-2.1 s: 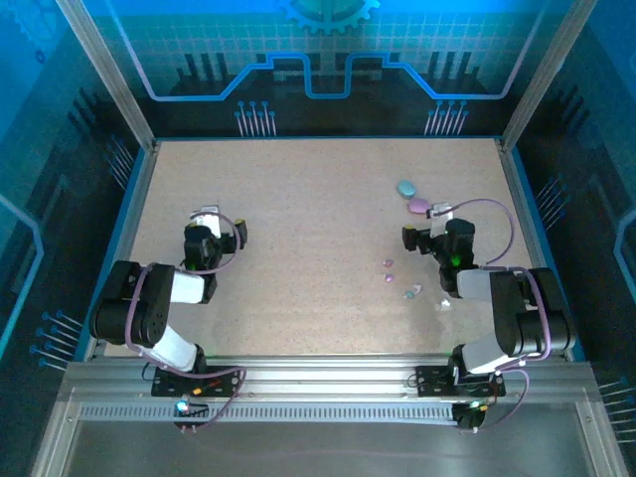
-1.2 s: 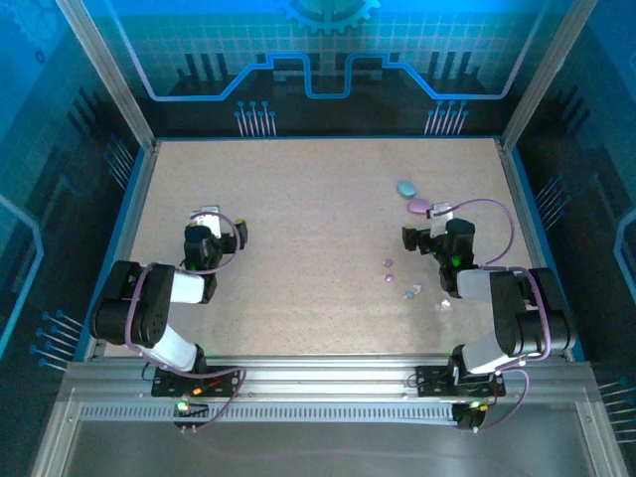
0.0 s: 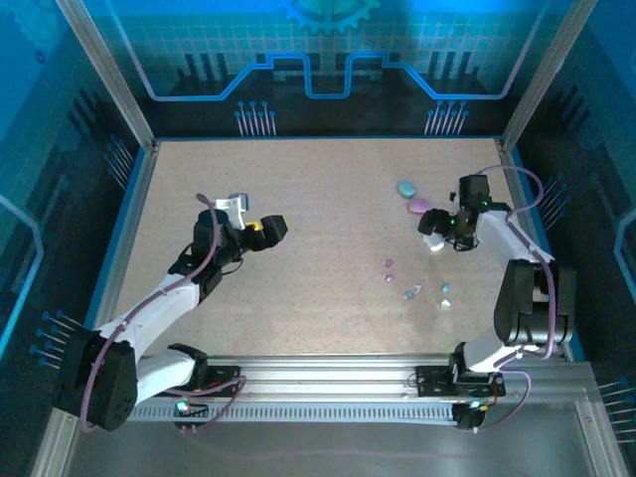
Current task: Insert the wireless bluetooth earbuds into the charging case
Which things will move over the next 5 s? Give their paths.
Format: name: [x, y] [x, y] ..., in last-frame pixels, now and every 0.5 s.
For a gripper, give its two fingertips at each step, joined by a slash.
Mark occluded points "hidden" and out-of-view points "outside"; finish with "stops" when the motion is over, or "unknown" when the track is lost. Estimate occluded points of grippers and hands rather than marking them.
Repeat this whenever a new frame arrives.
white charging case: [433, 241] [433, 241] [433, 241] [428, 241] [422, 241] [422, 241] [422, 241] hidden [339, 236] stops
robot's left gripper: [259, 224]/[284, 219] [259, 228]/[284, 223] [259, 230]/[284, 225] [259, 230]/[284, 225] [259, 230]/[284, 225] [259, 230]/[284, 226] [259, 230]/[284, 226] [268, 222]/[290, 219] [301, 216]/[313, 217] [324, 232]/[333, 236] [333, 234]/[340, 236]
robot's right gripper: [425, 229]/[451, 239] [425, 232]/[451, 244] [416, 231]/[444, 239] [405, 240]/[430, 243] [411, 245]/[431, 246] [412, 244]/[429, 247] [414, 243]/[429, 246] [388, 220]/[403, 217] [341, 241]/[349, 227] [336, 240]/[342, 225] [335, 240]/[342, 225]

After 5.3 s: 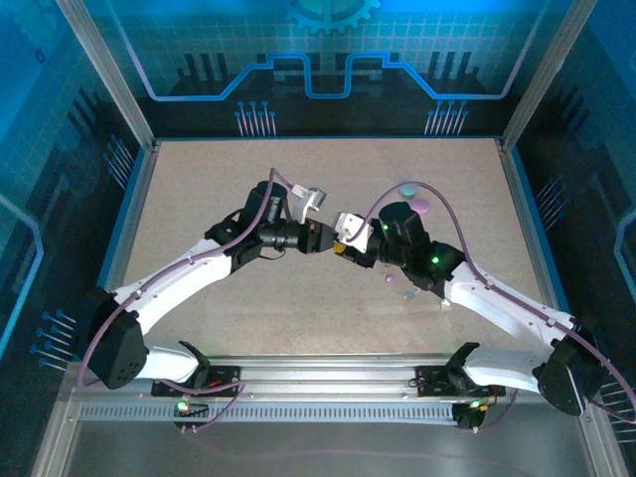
white charging case: [338, 236] [328, 226] [330, 216] [332, 207] [329, 195] [330, 196] [332, 198] [333, 198] [336, 202] stops
robot's left gripper: [336, 236]/[340, 237] [325, 226]/[328, 231] [330, 212]/[333, 219] [332, 203]/[335, 209] [326, 193]/[329, 199] [328, 194]/[332, 200] [329, 195]/[333, 202] [331, 195]/[335, 202] [333, 200]/[337, 206] [338, 207]/[340, 213] [338, 205]/[340, 212]
robot's right gripper: [337, 243]/[343, 226] [365, 218]/[382, 199] [350, 210]/[356, 194] [327, 196]/[334, 204] [347, 192]/[358, 189] [329, 185]/[337, 197] [328, 189]/[336, 198] [329, 190]/[337, 196] [355, 194]/[370, 186] [356, 214]/[368, 196] [351, 207]/[364, 191]

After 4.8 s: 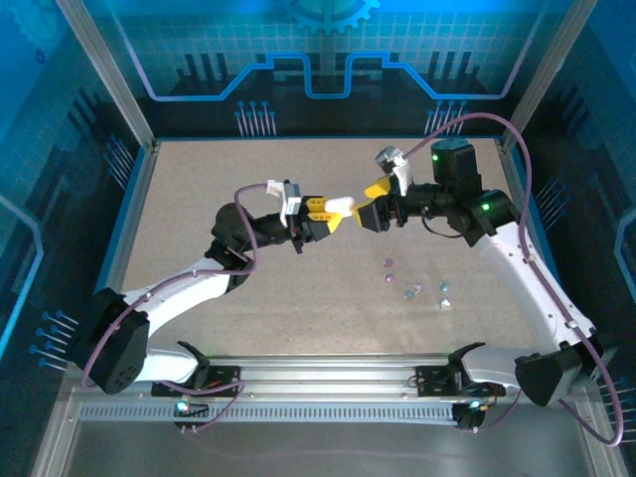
white charging case: [340, 207] [339, 204] [341, 208] [333, 209] [326, 211] [324, 213] [323, 214] [323, 214] [323, 214] [323, 214] [331, 212]
robot's left gripper: [339, 207]/[340, 214] [338, 205]/[339, 212] [340, 211]/[342, 218] [329, 213]/[332, 219] [325, 217]/[327, 223] stops
robot's right gripper: [353, 211]/[366, 194] [349, 203]/[362, 189] [347, 197]/[361, 184] [428, 194]/[455, 206] [433, 282]/[453, 300] [437, 288]/[455, 301] [438, 297]/[454, 308] [439, 300]/[451, 307] [441, 298]/[452, 304] [441, 299]/[450, 304] [438, 294]/[445, 298]

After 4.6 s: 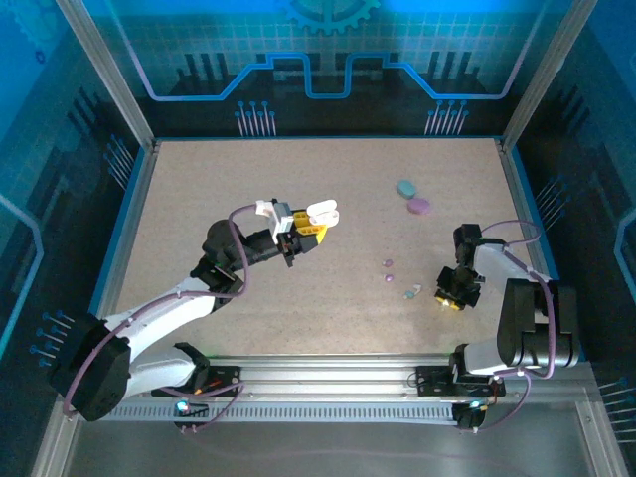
white charging case: [323, 214] [333, 211] [344, 209] [351, 207] [354, 206] [354, 206] [354, 205] [355, 205] [354, 204] [352, 202] [340, 200]
robot's left gripper: [322, 218]/[325, 225] [323, 218]/[326, 225] [337, 217]/[341, 222] [352, 213]/[356, 217] [354, 211]/[359, 216] [354, 210]/[359, 215] [354, 208]/[359, 214] [354, 208]/[358, 213] [354, 209]/[359, 214] [351, 207]/[356, 213] [335, 206]/[341, 212]
robot's right gripper: [442, 299]/[450, 304] [433, 287]/[441, 291] [402, 220]/[409, 222] [368, 195]/[374, 196] [353, 200]/[359, 200] [345, 203]/[352, 202] [348, 201]/[355, 200] [347, 203]/[356, 201] [348, 205]/[358, 203] [355, 200]/[372, 196] [437, 216]/[454, 224]

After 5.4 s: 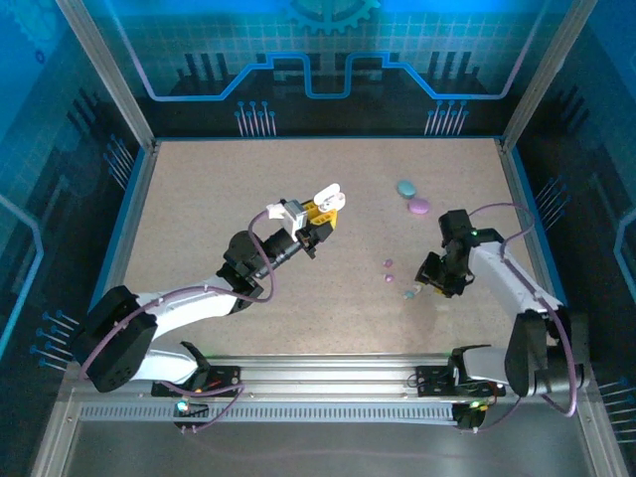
white charging case: [330, 198] [330, 199] [330, 199] [330, 200] [330, 200] [330, 200] [329, 200] [329, 200] [329, 200] [333, 203] [339, 207]
white earbud: [337, 199] [337, 200] [337, 200] [337, 201] [337, 201] [337, 201] [336, 201] [336, 201] [336, 201] [341, 205] [347, 208]
white earbud: [416, 288] [416, 288] [416, 288] [416, 286] [412, 278] [407, 271] [406, 270] [406, 270] [407, 270] hidden hidden
robot's left gripper: [329, 204]/[334, 209] [329, 204]/[334, 210] [329, 205]/[334, 211] [329, 205]/[334, 210] [329, 205]/[334, 210] [328, 205]/[333, 211] [328, 205]/[333, 210] [328, 205]/[333, 211] [328, 205]/[333, 210] [329, 206]/[334, 212] [341, 211]/[345, 217]
robot's right gripper: [422, 282]/[434, 289] [412, 287]/[425, 293] [410, 283]/[422, 288] [411, 285]/[420, 288] [409, 271]/[418, 272] [402, 269]/[413, 270] [400, 269]/[411, 270] [400, 269]/[411, 270] [402, 269]/[411, 270] [406, 248]/[415, 250] [389, 207]/[399, 206]

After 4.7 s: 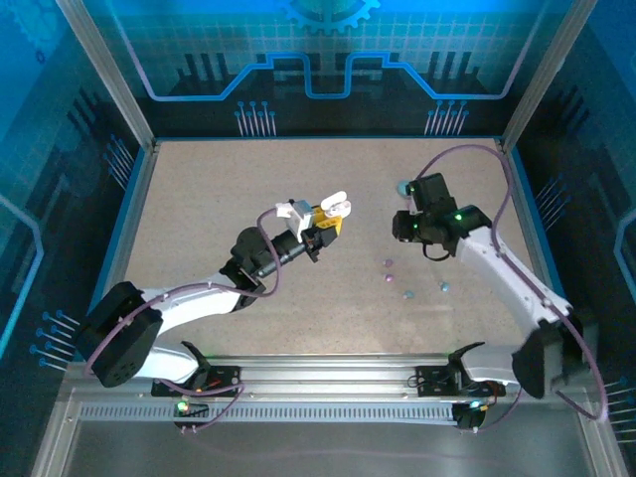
white charging case: [336, 206] [342, 207] [348, 208] [349, 208] [349, 208] [350, 210] [351, 213] [353, 217] [354, 220] stops
white earbud: [344, 208] [349, 209] [355, 210] hidden hidden hidden hidden [361, 219] stops
robot's left gripper: [334, 211]/[339, 216] [345, 212]/[349, 217] [347, 213]/[352, 219] [348, 214]/[352, 220] [348, 212]/[352, 218] [348, 212]/[352, 218] [349, 214]/[353, 220] [351, 220]/[354, 227] stops
robot's right gripper: [399, 226]/[408, 227] [382, 198]/[391, 197] [363, 198]/[372, 195] [355, 201]/[364, 198] [352, 209]/[362, 202] [349, 211]/[365, 201] [355, 196]/[376, 190] [368, 190]/[386, 193] [358, 202]/[373, 205] [359, 204]/[373, 206] [362, 206]/[376, 208]

